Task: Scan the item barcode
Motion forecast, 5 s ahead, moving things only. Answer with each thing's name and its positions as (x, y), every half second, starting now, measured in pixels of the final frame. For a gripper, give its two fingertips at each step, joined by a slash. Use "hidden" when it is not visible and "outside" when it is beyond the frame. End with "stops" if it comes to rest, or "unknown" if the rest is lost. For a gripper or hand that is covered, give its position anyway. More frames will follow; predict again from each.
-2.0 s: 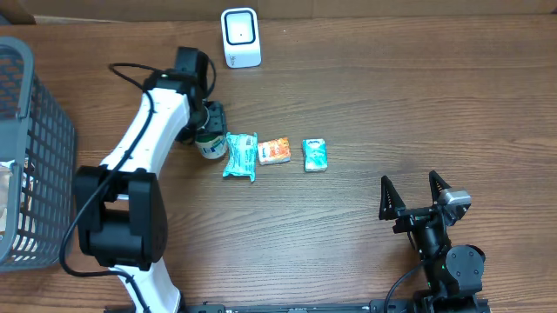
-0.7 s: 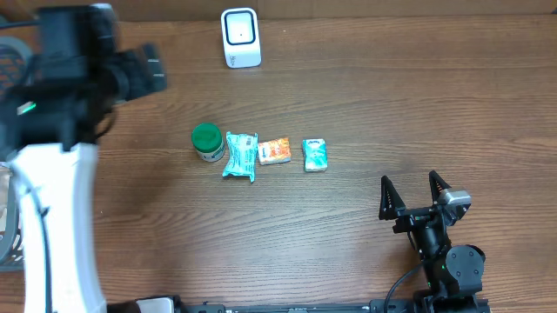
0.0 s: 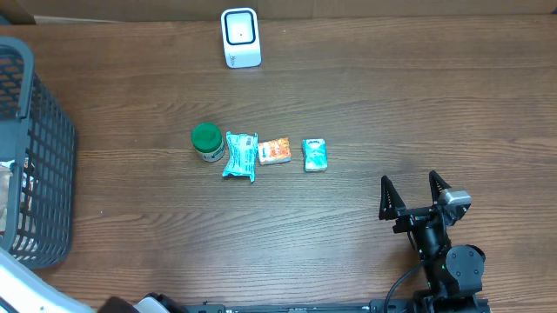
beige and brown pouch: (3, 196) (3, 196) (3, 196) (3, 196) (3, 196) (2, 193) (1, 191) (1, 170) (16, 123) (98, 79) (144, 87)
robot's left gripper: outside outside outside/(12, 193) outside/(14, 195) outside/(26, 196) (2, 226)/(32, 208) (13, 220)/(14, 219) (1, 196)/(3, 195) outside (102, 59)/(104, 59) (214, 93)/(216, 93)

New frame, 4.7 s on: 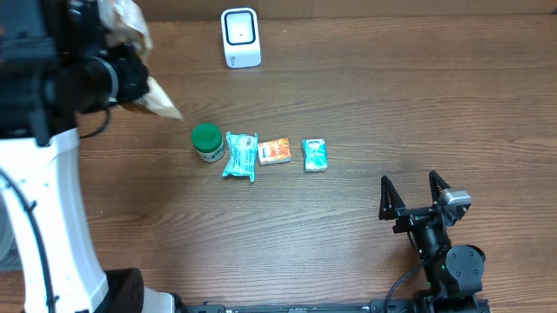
green-lidded jar: (208, 142) (208, 142) (208, 142) (209, 142) (214, 141) (234, 139) (247, 140) stops
large teal packet: (240, 156) (240, 156) (240, 156) (240, 156) (242, 157) (254, 161) (262, 167) stops
orange packet: (274, 151) (274, 151) (274, 151) (274, 151) (277, 152) (292, 160) (301, 167) stops
beige and brown pouch: (131, 61) (154, 104) (170, 145) (171, 156) (181, 153) (196, 150) (193, 158) (182, 163) stops
robot's left gripper: (147, 78)/(149, 77) (244, 108)/(246, 108) (165, 131)/(166, 130) (173, 155)/(174, 154) (185, 157)/(187, 157) (220, 152)/(222, 152) (185, 171)/(214, 155) (183, 133)/(209, 121) (190, 111)/(221, 104) (200, 118)/(233, 113) (200, 120)/(234, 115)
robot's right gripper: (385, 179)/(428, 173) (385, 179)/(428, 173) (385, 179)/(428, 173) (385, 179)/(428, 173) (385, 179)/(428, 173) (385, 179)/(428, 173) (385, 179)/(428, 173) (385, 179)/(428, 173) (385, 179)/(428, 173) (385, 179)/(428, 173) (373, 189)/(412, 178)

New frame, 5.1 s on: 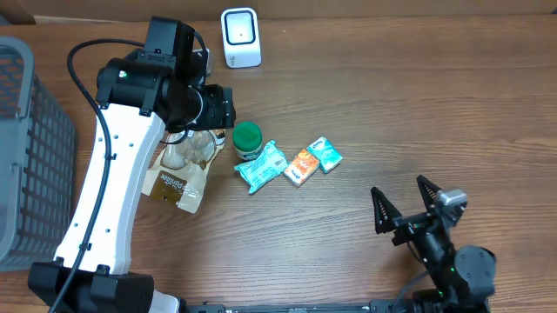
robot's left gripper: (200, 120)/(234, 115) (200, 123)/(232, 119) (197, 123)/(231, 119) (197, 115)/(233, 111) (198, 107)/(234, 103) (199, 103)/(237, 98) (205, 118)/(241, 113) (229, 113)/(260, 122) (202, 104)/(234, 111) (146, 130)/(177, 125) (136, 144)/(166, 139)
robot's right gripper: (375, 191)/(416, 178) (372, 186)/(411, 173) (363, 159)/(401, 157) (352, 132)/(388, 134) (347, 126)/(382, 129) (348, 127)/(381, 131) (348, 127)/(381, 131) (348, 127)/(381, 132) (348, 127)/(381, 132) (332, 129)/(364, 133) (281, 145)/(312, 144)

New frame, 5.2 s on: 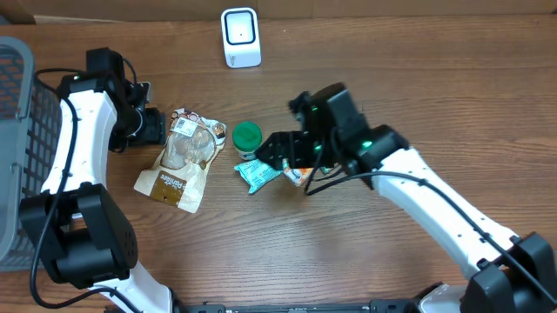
beige and brown pouch: (182, 163) (182, 163) (182, 163) (182, 163) (185, 158) (190, 152) stops
robot's left gripper: (138, 142)/(165, 140) (148, 141)/(174, 139) (150, 150)/(170, 148) (148, 158)/(151, 157) (147, 169)/(147, 168) (159, 196)/(159, 196) (163, 195)/(163, 195) (147, 156)/(147, 155) (142, 148)/(142, 148) stops
robot's right gripper: (258, 157)/(286, 154) (221, 169)/(248, 168) (215, 171)/(240, 170) (221, 172)/(246, 171) (222, 173)/(246, 171) (222, 172)/(247, 171) (215, 174)/(235, 169) (213, 144)/(215, 143) (203, 150)/(205, 148) (215, 138)/(215, 138) (232, 136)/(232, 136)

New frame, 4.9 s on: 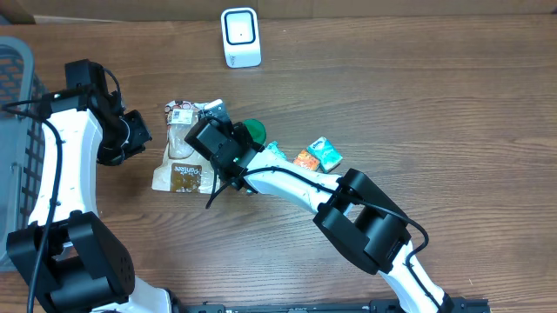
green-lidded jar: (252, 137) (254, 136) (269, 127) hidden hidden hidden hidden hidden hidden hidden (284, 115)
robot's left gripper: (142, 149)/(142, 149) (142, 149)/(143, 149) (142, 149)/(143, 149) (142, 148)/(143, 148) (142, 149)/(143, 148) (143, 149)/(144, 149) (166, 149)/(166, 149) (175, 144)/(175, 144) (180, 150)/(180, 150) (187, 154)/(187, 154) (187, 154)/(187, 154)
robot's right gripper: (230, 135)/(230, 135) (239, 137)/(239, 137) (249, 132)/(250, 131) (246, 129)/(251, 128) (225, 144)/(235, 143) (220, 147)/(236, 145) (219, 147)/(236, 145) (219, 145)/(233, 143) (219, 144)/(230, 142) (214, 143)/(227, 141) (213, 149)/(229, 148)

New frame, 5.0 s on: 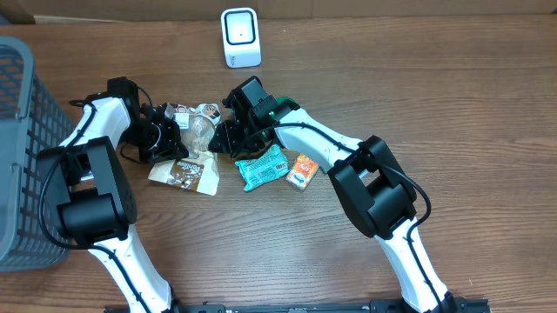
large teal packet: (263, 168) (263, 169) (263, 171) (263, 171) (263, 171) (264, 169) (265, 171) (264, 178) (266, 179) (271, 180) (276, 181)
orange packet: (302, 171) (302, 171) (302, 171) (302, 171) (302, 171) (304, 172) (305, 174) (305, 175) (307, 175) (312, 176) (315, 177)
beige and brown pouch: (190, 149) (188, 150) (188, 153) (193, 156) (200, 158) (207, 157) (208, 157) (204, 160) (215, 153) (245, 132) (269, 116)
robot's left gripper: (187, 154)/(187, 154) (187, 155)/(187, 155) (188, 154)/(188, 154) (169, 127)/(169, 127) (183, 147)/(183, 147) (195, 153)/(195, 153) (196, 153)/(196, 153) (196, 153)/(196, 153) (187, 153)/(187, 152) (163, 116)/(163, 116) (149, 125)/(166, 117)
robot's right gripper: (213, 149)/(229, 148) (199, 158)/(213, 159) (205, 165)/(206, 165) (217, 169)/(217, 169) (221, 166)/(221, 166) (215, 167)/(235, 161) (221, 162)/(241, 162) (216, 176)/(220, 176) (236, 172)/(236, 172) (248, 143)/(248, 143) (294, 132)/(294, 132)

